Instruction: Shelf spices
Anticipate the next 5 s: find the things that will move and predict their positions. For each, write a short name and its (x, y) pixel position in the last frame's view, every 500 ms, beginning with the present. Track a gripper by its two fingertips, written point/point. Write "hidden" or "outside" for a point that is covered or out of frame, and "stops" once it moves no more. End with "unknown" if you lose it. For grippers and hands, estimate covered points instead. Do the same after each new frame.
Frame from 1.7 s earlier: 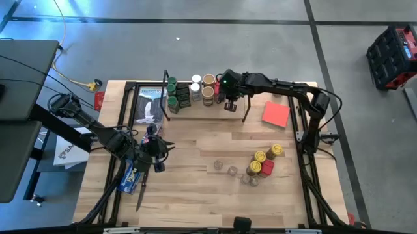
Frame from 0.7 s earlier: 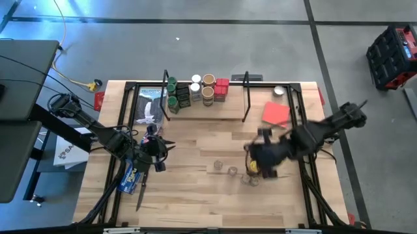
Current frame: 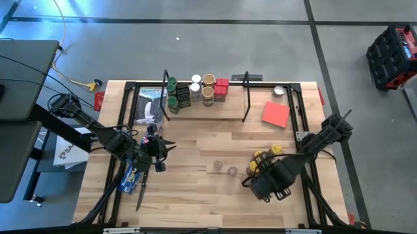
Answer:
red-lidded spice container: hidden hidden hidden hidden (270, 160) (248, 133) (225, 106) (222, 105) (222, 103) hidden hidden
robot's right gripper: (271, 181)/(265, 171) (274, 177)/(264, 168) (271, 174)/(262, 165) (276, 174)/(272, 165) (256, 169)/(255, 159) (230, 123)/(229, 114) (223, 112)/(223, 104) (219, 109)/(218, 99) (219, 115)/(219, 104) (226, 122)/(226, 120) (222, 111)/(222, 110)

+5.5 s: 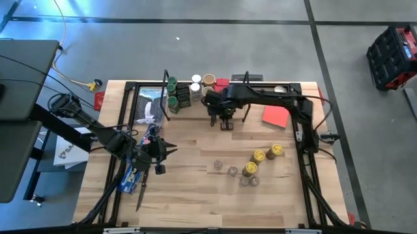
robot's left gripper: (177, 146)/(178, 149) (181, 143)/(181, 146) (187, 137)/(188, 140) (189, 128)/(190, 131) (187, 102)/(188, 105) (187, 107)/(188, 109) (181, 103)/(182, 105) (192, 95)/(192, 96) (185, 81)/(185, 81) (188, 83)/(188, 83) (189, 85)/(189, 86)
robot's right gripper: (223, 115)/(223, 115) (229, 139)/(229, 139) (233, 153)/(233, 153) (229, 131)/(229, 131) (230, 94)/(230, 94) (233, 100)/(233, 100) (232, 101)/(232, 101) (218, 80)/(218, 80) (224, 72)/(224, 72) (232, 66)/(232, 66) (241, 112)/(241, 112)

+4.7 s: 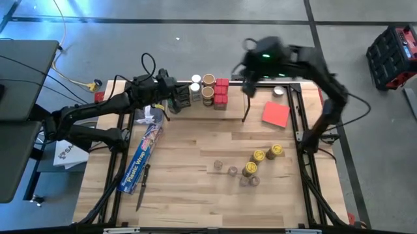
yellow-lidded spice jar: (274, 152) (274, 152) hidden hidden hidden hidden hidden hidden (258, 142) (244, 128) (229, 95)
robot's left gripper: (189, 84)/(189, 84) (191, 95)/(191, 95) (194, 103)/(194, 103) (195, 109)/(195, 109) (197, 112)/(197, 112) stops
robot's right gripper: (238, 75)/(238, 75) (245, 138)/(245, 138) (275, 150)/(277, 147) (278, 158)/(286, 149) (273, 156)/(282, 147) (271, 151)/(282, 146) (271, 150)/(280, 146) (265, 151)/(270, 144) (259, 144)/(263, 137) (245, 131)/(248, 122) (234, 101)/(236, 92)

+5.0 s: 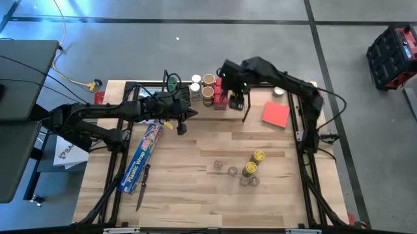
yellow-lidded spice jar: (229, 95) hidden hidden (234, 87) stops
robot's left gripper: (198, 113)/(198, 113) (198, 113)/(198, 113) (198, 113)/(198, 113) (198, 113)/(198, 113) (198, 114)/(198, 114) (199, 119)/(199, 119) (197, 132)/(197, 132) (196, 132)/(196, 132) (196, 131)/(196, 131) (196, 130)/(196, 130) (195, 124)/(195, 124)
robot's right gripper: (234, 101)/(236, 92) (236, 93)/(238, 85) (235, 86)/(238, 79) (233, 86)/(236, 78) (234, 86)/(238, 78) (238, 91)/(240, 80) (245, 140)/(248, 128) (265, 160)/(271, 151) (269, 172)/(270, 161) (251, 194)/(249, 182) (245, 179)/(241, 167)

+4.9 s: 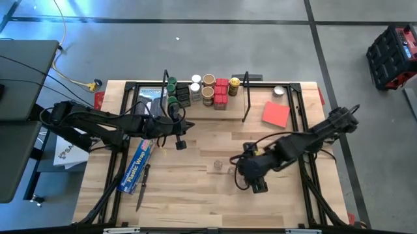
robot's right gripper: (245, 180)/(242, 167) (249, 173)/(244, 161) (250, 168)/(247, 155) (254, 175)/(249, 160) (253, 175)/(249, 163) (245, 166)/(242, 156) (235, 117)/(234, 107) (235, 104)/(236, 95) (239, 105)/(239, 96) (240, 101)/(241, 93) (238, 100)/(239, 90)

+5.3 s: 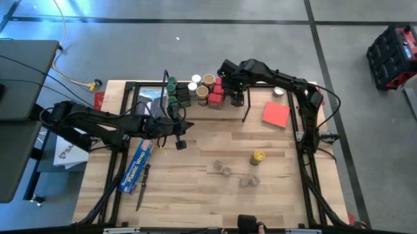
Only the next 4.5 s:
robot's right gripper: (235, 96)/(236, 86) (233, 95)/(234, 85) (240, 90)/(240, 89) (239, 95)/(239, 94) (234, 90)/(234, 90) (241, 90)/(241, 90) (239, 91)/(239, 91) (235, 89)/(235, 89) (232, 95)/(232, 95) (207, 101)/(207, 101)

